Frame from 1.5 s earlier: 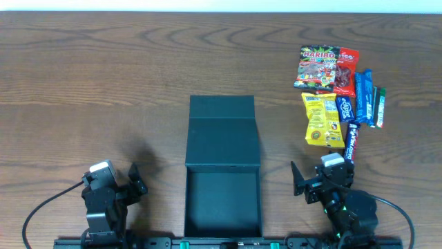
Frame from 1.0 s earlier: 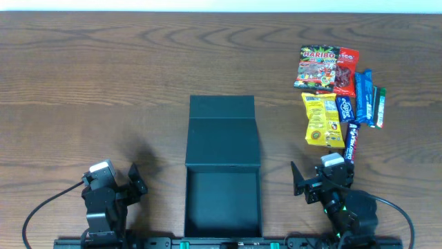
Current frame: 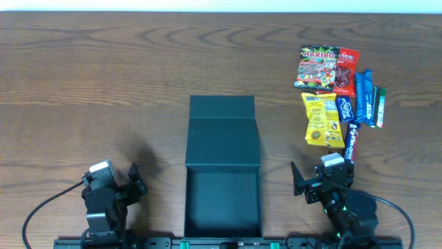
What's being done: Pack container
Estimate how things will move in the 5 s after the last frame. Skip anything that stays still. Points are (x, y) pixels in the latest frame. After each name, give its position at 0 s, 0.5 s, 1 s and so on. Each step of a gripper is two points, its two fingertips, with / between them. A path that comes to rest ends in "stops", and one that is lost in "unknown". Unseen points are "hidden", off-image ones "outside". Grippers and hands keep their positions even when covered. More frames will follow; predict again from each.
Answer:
dark box with open lid: (223, 167) (223, 167) (223, 167) (223, 167) (223, 167) (224, 167) (226, 159) (225, 123) (221, 105) (216, 101) (215, 100)
robot's left gripper: (101, 175)/(132, 164) (100, 175)/(132, 164) (148, 148)/(174, 159) (147, 160)/(180, 170) (171, 168)/(203, 177) (191, 178)/(208, 181) (189, 174)/(190, 174) (185, 128)/(186, 128) (190, 111)/(191, 111) (182, 108)/(183, 108) (169, 108)/(199, 109)

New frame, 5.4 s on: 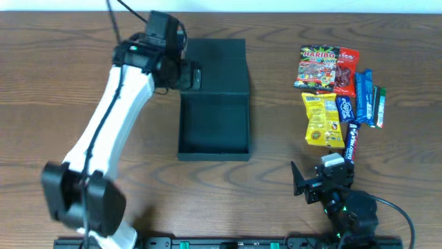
Haribo candy bag: (317, 67) (317, 67) (317, 67) (317, 67) (313, 67) (308, 68) (295, 43) (240, 75) (213, 111) (204, 123) (206, 129)
robot's left gripper: (168, 76)/(201, 78) (162, 70)/(198, 72) (164, 63)/(199, 66) (164, 61)/(199, 65) (163, 62)/(198, 66) (161, 63)/(197, 68) (151, 61)/(188, 65) (92, 61)/(129, 54) (90, 61)/(127, 55) (90, 59)/(127, 54) (94, 59)/(131, 53)
robot's right gripper: (293, 164)/(328, 153) (292, 155)/(307, 141) (309, 85)/(336, 88) (318, 64)/(346, 69) (316, 69)/(333, 71) (323, 72)/(323, 72) (309, 38)/(309, 38) (220, 74)/(220, 74) (214, 113)/(214, 113) (202, 125)/(202, 125) (198, 126)/(198, 126)

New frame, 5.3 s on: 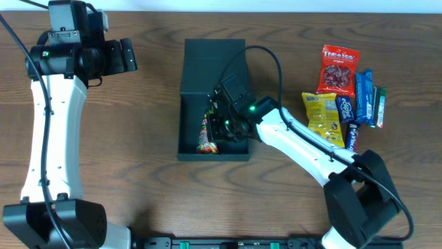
robot's left gripper: (95, 59)/(131, 53) (96, 59)/(132, 53) (96, 59)/(132, 53) (97, 59)/(133, 54) (130, 100)/(142, 97) (157, 128)/(157, 128) (176, 130)/(176, 130) (177, 128)/(178, 128) (177, 128)/(177, 128) stops
robot's right gripper: (207, 137)/(207, 137) (222, 139)/(235, 139) (231, 132)/(234, 132) (221, 125)/(221, 125) (208, 123)/(219, 120) (229, 127)/(229, 127) (229, 138)/(229, 138) (221, 138)/(221, 138) (223, 126)/(223, 126) (309, 89)/(311, 89) (308, 113)/(321, 110)

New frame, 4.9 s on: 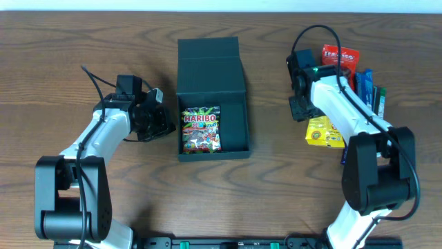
yellow snack bag: (323, 120) (323, 121) (269, 107) (210, 130) (205, 132) (203, 129) (202, 128) (200, 128) (200, 128) (200, 128) (196, 127)
robot's left gripper: (174, 127)/(174, 127) (174, 127)/(174, 127) (149, 105)/(150, 104) (114, 99)/(114, 99) (114, 99)/(114, 99) (114, 99)/(114, 99) (114, 99)/(114, 99) (114, 99)/(114, 99) (117, 100)/(118, 99) (164, 119)/(164, 118) (171, 119)/(172, 119)
robot's right gripper: (306, 115)/(320, 112) (315, 113)/(315, 113) (277, 81)/(277, 81) (209, 109)/(209, 109) (197, 120)/(204, 116) (202, 109)/(202, 109) (198, 131)/(198, 131) (188, 128)/(188, 128) (219, 111)/(219, 111) (220, 126)/(220, 126) (210, 127)/(210, 127)

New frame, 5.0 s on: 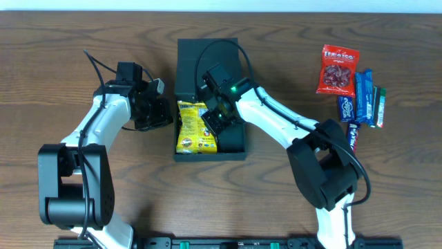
red Hacks candy bag: (338, 71) (338, 71) (338, 71) (337, 71) (333, 71) (330, 71) (330, 71) (330, 71) (329, 71) (327, 71) (288, 74)
robot's left gripper: (171, 119)/(172, 119) (172, 118)/(172, 118) (172, 119)/(173, 119) (172, 119)/(173, 119) (172, 119)/(173, 119) (172, 119)/(173, 119) (172, 119)/(173, 119) (172, 118)/(173, 118) (172, 118)/(173, 118) (172, 117)/(173, 117) (157, 109)/(157, 109)
robot's right gripper: (212, 128)/(212, 128) (264, 62)/(266, 61) (312, 75)/(334, 70) (329, 77)/(341, 76) (333, 77)/(333, 77) (310, 40)/(310, 40) (331, 68)/(355, 70) (325, 73)/(346, 78) (325, 80)/(338, 84) (329, 81)/(330, 82) (273, 64)/(274, 64)

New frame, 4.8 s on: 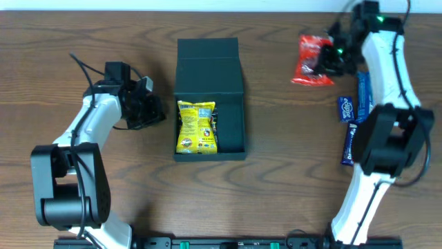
red Hacks candy bag: (313, 61) (250, 94) (198, 120) (196, 122) stops
robot's left gripper: (164, 116)/(164, 116) (152, 107)/(152, 107) stops
robot's right gripper: (317, 72)/(318, 72) (224, 101)/(225, 101) (200, 131)/(202, 131) (187, 135)/(200, 133) (181, 132)/(211, 125) (206, 122)/(206, 122) (204, 127)/(204, 127) (295, 76)/(295, 76) (352, 91)/(375, 95) (359, 90)/(375, 94) (358, 91)/(372, 95)

